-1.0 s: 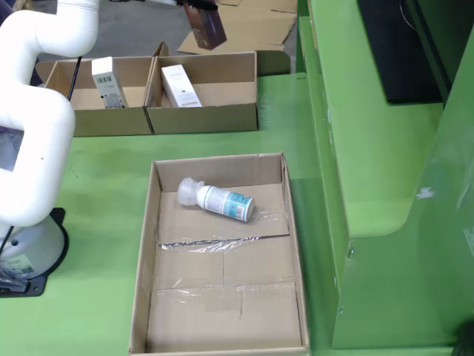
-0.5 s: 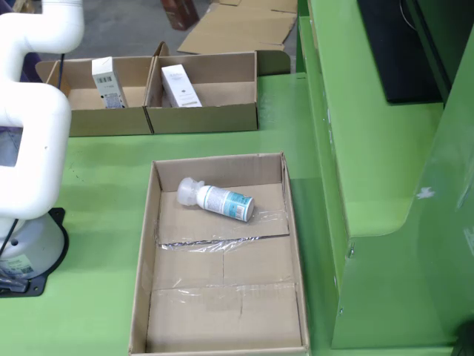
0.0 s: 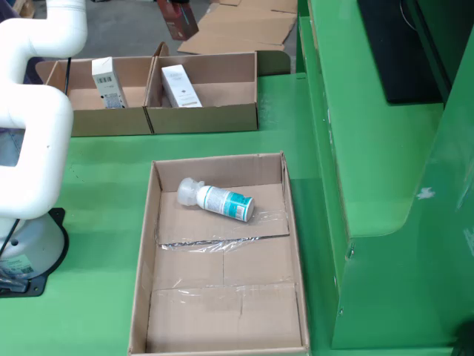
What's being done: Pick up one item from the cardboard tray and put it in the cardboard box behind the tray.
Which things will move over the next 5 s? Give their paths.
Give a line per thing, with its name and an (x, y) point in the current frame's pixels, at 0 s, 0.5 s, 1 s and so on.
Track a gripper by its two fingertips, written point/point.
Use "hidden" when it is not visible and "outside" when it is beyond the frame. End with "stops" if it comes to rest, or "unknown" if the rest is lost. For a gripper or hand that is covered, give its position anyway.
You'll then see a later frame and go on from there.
dark red carton: (176, 11) (186, 30) (193, 39) (198, 51) (203, 63) (207, 74) (211, 85) (211, 85) (211, 85) (212, 88) (213, 91)
robot's right gripper: (175, 3)/(190, 3) (186, 20)/(200, 21) (193, 31)/(207, 32) (199, 42)/(213, 43) (206, 58)/(219, 58) (208, 68)/(221, 69) (212, 76)/(224, 76) (212, 76)/(225, 77) (208, 75)/(226, 76) (200, 73)/(227, 74) (195, 72)/(226, 73)

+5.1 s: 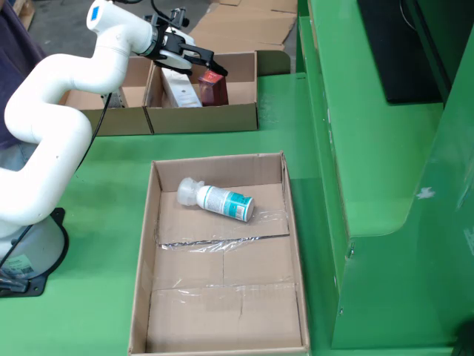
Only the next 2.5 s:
robot's right gripper: (195, 72)/(226, 73) (195, 72)/(226, 73) (195, 72)/(226, 73) (195, 72)/(226, 73) (192, 62)/(226, 53) (187, 36)/(222, 26)

